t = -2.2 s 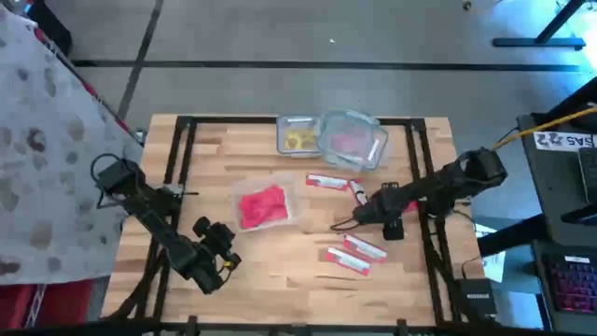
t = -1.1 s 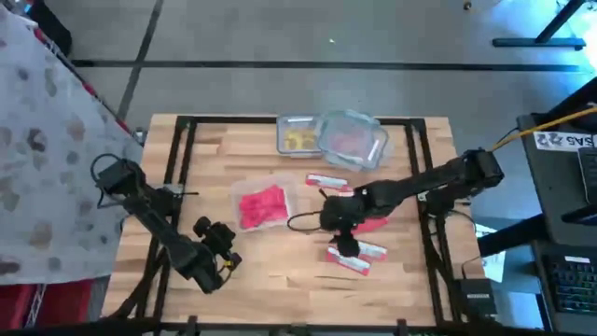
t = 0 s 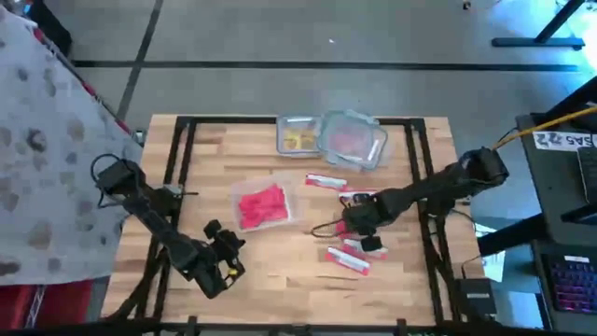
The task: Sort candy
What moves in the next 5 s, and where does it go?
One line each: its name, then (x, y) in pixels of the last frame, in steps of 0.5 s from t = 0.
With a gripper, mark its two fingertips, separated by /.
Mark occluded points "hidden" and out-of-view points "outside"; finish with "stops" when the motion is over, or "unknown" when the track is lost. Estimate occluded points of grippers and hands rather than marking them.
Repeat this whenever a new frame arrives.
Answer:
pink candy packet: (355, 228) (329, 219) (281, 208) (263, 204) stops
pink and white candy packet: (348, 261) (348, 261) (348, 261) (348, 261) (348, 261) (348, 261) (348, 261) (348, 261) (348, 261) (345, 260) (333, 260)
robot's right gripper: (360, 229)/(359, 225) (326, 220)/(326, 220) (273, 212)/(273, 212) (263, 204)/(263, 197) (286, 204)/(286, 192) (322, 198)/(323, 186) (351, 206)/(353, 195) (352, 205)/(355, 195) (348, 249)/(347, 238) (343, 267)/(344, 256) (338, 264)/(338, 263)

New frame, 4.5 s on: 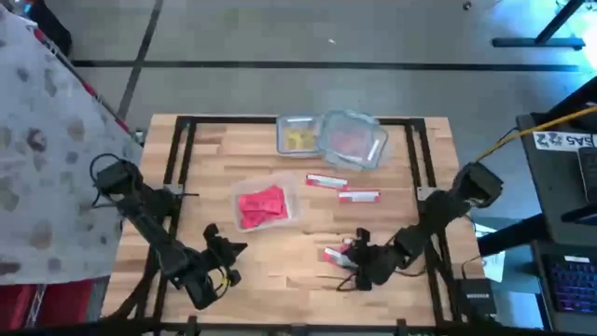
pink and white candy packet: (345, 260) (333, 260) (322, 260) (306, 251) (287, 234) (269, 218) (265, 215) stops
robot's left gripper: (247, 245)/(247, 245) (247, 245)/(247, 245) (248, 244)/(248, 244) (248, 244)/(248, 244) (247, 243)/(247, 243) (247, 239)/(247, 239) (250, 215)/(252, 222) (252, 207)/(254, 215) stops
robot's right gripper: (343, 267)/(344, 256) (338, 264)/(338, 263) (320, 273)/(320, 272) (308, 247)/(308, 246) (271, 217)/(271, 216) (256, 210)/(256, 210) (258, 211)/(258, 211) (259, 212)/(259, 212) (259, 208)/(259, 208) (273, 196)/(273, 196) (270, 198)/(270, 197)

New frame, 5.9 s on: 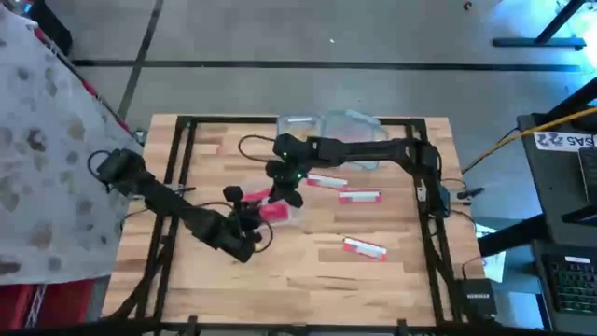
pink and white candy packet: (266, 211) (267, 213) (268, 213) (256, 208) (265, 201) (268, 199) (268, 199) (268, 199) (269, 197) (267, 200) (271, 203)
robot's left gripper: (262, 201)/(262, 201) (262, 206)/(262, 206) (254, 205)/(254, 205) (245, 199)/(245, 199) (261, 196)/(261, 196) (266, 190)/(266, 190) (266, 189)/(266, 189) (266, 190)/(266, 190) (265, 186)/(265, 186) (264, 187)/(264, 187) (253, 193)/(253, 193)
robot's right gripper: (268, 202)/(268, 201) (268, 202)/(266, 195) (286, 165)/(287, 152) (316, 194)/(318, 182) (298, 228)/(298, 214) (287, 246)/(284, 232) (269, 231)/(271, 218) (267, 213)/(276, 196) (265, 205)/(274, 190) (269, 205)/(273, 198) (272, 218)/(272, 218)

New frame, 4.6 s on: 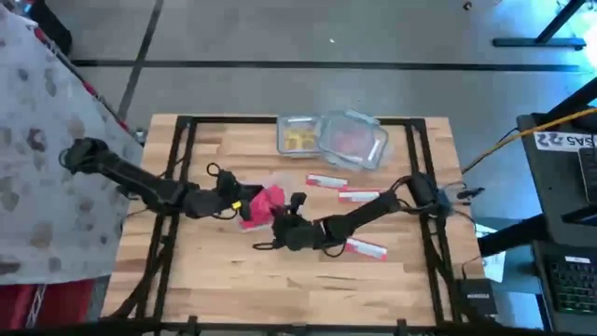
pink and white candy packet: (267, 201) (272, 203) (270, 212) (270, 216) stops
pink and white candy packet: (365, 248) (365, 248) (365, 248) (365, 248) (365, 248) (365, 248) (365, 248) (365, 248) (365, 248) (352, 249) (331, 249)
robot's left gripper: (263, 187)/(263, 187) (250, 195)/(250, 195) (243, 201)/(243, 201) (243, 201)/(243, 201) (241, 205)/(241, 205) (242, 213)/(242, 213) stops
robot's right gripper: (270, 207)/(271, 204) (274, 216)/(274, 216) (269, 211)/(269, 211) (270, 199)/(268, 191) (281, 198)/(279, 187) (313, 210)/(313, 199) (327, 230)/(328, 219) (327, 233)/(328, 223) (352, 256)/(351, 246) (351, 253)/(352, 244) (346, 249)/(346, 248)

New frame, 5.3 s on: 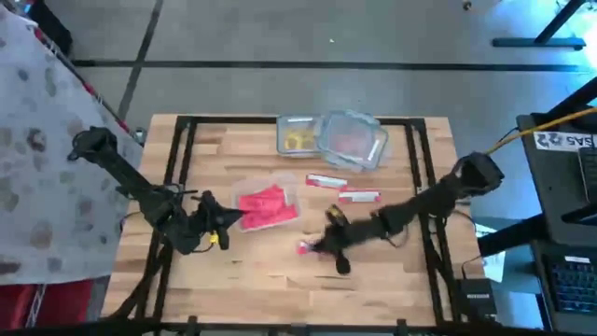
pink and white candy packet: (318, 249) (279, 217) (268, 221) (268, 221) (268, 221) (264, 214) (261, 207) stops
robot's left gripper: (244, 213)/(244, 213) (251, 228)/(251, 229) (255, 223)/(255, 235) (264, 214)/(266, 225) (265, 220)/(265, 220) (260, 210)/(260, 210) (255, 203)/(258, 207) (250, 202)/(255, 209) (247, 216)/(249, 225) stops
robot's right gripper: (313, 250)/(313, 250) (271, 218)/(271, 218) (266, 220)/(266, 220) (266, 220)/(266, 220) (268, 220)/(267, 218) (281, 184)/(281, 175) (311, 200)/(312, 189) (340, 213)/(341, 204) (341, 204)/(345, 196) (340, 209)/(341, 205) (292, 209)/(292, 209)

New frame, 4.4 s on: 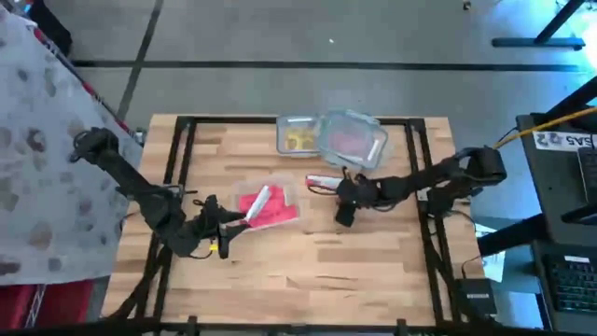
pink and white candy packet: hidden hidden (264, 201) (264, 201) (266, 200) (275, 200) (282, 201) stops
pink and white candy packet: (327, 182) (327, 182) (327, 182) (327, 182) (327, 182) (327, 182) (327, 182) (327, 182) (327, 183) (328, 190) (331, 212)
robot's right gripper: (340, 208)/(343, 202) (302, 216)/(302, 216) (263, 201)/(263, 201) (249, 196)/(249, 196) (265, 199)/(265, 199) (265, 197)/(265, 197) (279, 189)/(284, 179) (326, 204)/(327, 193) (330, 177)/(332, 175) (328, 192)/(328, 192) (329, 219)/(329, 219)

